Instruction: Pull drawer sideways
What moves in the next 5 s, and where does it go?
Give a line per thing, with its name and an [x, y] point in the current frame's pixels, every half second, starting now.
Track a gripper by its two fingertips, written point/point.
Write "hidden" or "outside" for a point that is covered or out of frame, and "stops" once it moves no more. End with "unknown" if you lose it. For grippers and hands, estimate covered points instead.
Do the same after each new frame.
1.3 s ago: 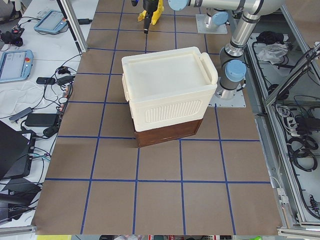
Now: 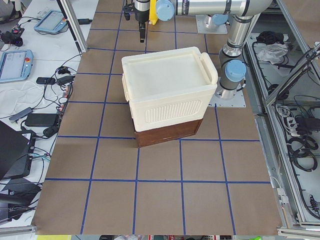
black two-finger gripper: [142, 43]/[142, 40] [144, 51]/[144, 48] [147, 60]/[147, 56] [149, 69]/[149, 65] [149, 74]/[149, 71] [149, 78]/[149, 74] [149, 81]/[149, 77] [149, 83]/[149, 79] stops

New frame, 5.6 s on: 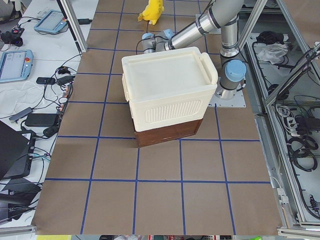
black two-finger gripper: [150, 83]/[150, 81] [150, 83]/[150, 81] [150, 83]/[150, 81] [150, 82]/[150, 80] [150, 82]/[150, 80] [149, 81]/[149, 79] [148, 78]/[148, 76] [147, 75]/[147, 73] [147, 72]/[147, 70] [146, 69]/[146, 67] [146, 68]/[146, 66]

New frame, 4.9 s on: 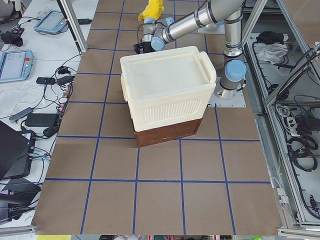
black two-finger gripper: [146, 68]/[146, 66] [146, 67]/[146, 65] [146, 67]/[147, 65] [146, 67]/[148, 64] [145, 67]/[148, 64] [145, 66]/[148, 63] [144, 65]/[148, 62] [143, 63]/[147, 61] [142, 60]/[147, 58] [142, 56]/[146, 54] [142, 52]/[146, 50]

